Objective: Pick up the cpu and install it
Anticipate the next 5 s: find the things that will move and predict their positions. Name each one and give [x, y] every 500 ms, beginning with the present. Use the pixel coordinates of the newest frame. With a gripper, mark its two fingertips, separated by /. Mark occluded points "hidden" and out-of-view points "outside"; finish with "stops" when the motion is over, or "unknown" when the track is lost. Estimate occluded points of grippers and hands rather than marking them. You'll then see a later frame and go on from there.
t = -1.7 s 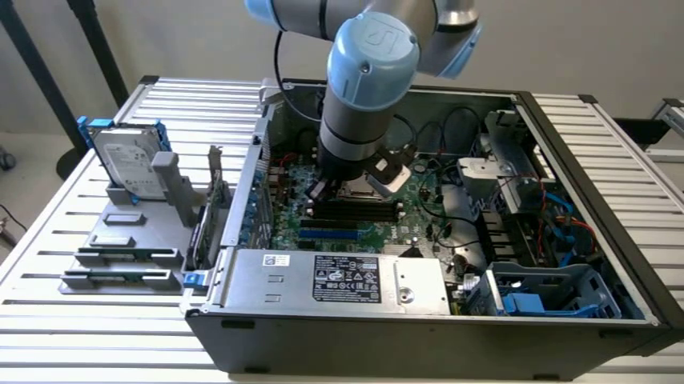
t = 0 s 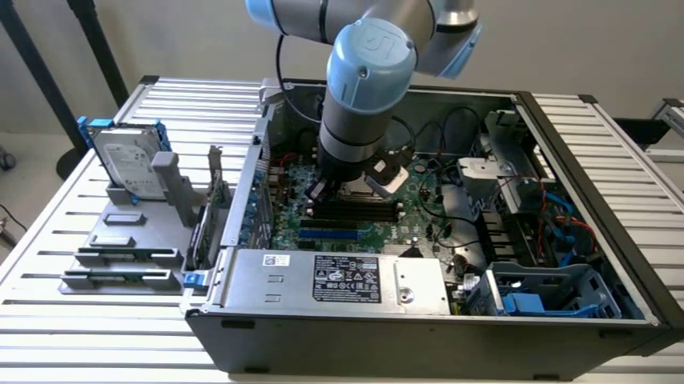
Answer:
gripper: [334, 197]/[335, 197] [334, 199]/[335, 199] [335, 200]/[335, 199] [335, 194]/[335, 194] [334, 187]/[335, 187] [333, 181]/[333, 181] [332, 178]/[332, 178] [330, 177]/[330, 177] stops

